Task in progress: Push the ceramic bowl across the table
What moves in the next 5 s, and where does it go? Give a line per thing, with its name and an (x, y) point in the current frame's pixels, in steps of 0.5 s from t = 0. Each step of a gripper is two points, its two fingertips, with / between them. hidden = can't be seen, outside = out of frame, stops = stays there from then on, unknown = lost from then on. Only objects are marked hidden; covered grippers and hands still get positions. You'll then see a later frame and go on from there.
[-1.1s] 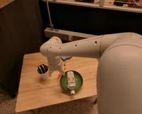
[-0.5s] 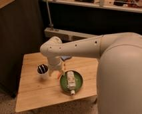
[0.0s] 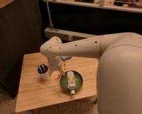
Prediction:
green ceramic bowl: (71, 82) (71, 82) (71, 82) (71, 82) (71, 82) (71, 82) (71, 82) (71, 82) (71, 82) (71, 82) (66, 83)
white plastic bottle: (71, 82) (71, 82) (71, 82) (71, 82) (71, 82) (71, 82) (71, 82) (71, 82) (71, 82) (71, 82) (66, 84)
robot's right gripper: (50, 75)/(63, 74) (50, 75)/(63, 74) (50, 75)/(63, 74) (58, 74)/(72, 74) (70, 75)/(83, 75) (72, 73)/(85, 74) (86, 75)/(95, 77) (88, 80)/(89, 80) (86, 80)/(86, 80) (85, 78)/(85, 78) (78, 80)/(79, 80)

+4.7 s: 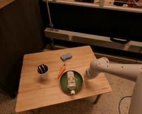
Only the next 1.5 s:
green ceramic bowl: (71, 82) (62, 84) (48, 89) (34, 95)
white plastic bottle: (71, 82) (62, 85) (48, 90) (34, 96)
robot's right gripper: (83, 78)/(84, 78) (73, 81)/(74, 81) (59, 84)/(59, 84) (45, 89)/(46, 89)

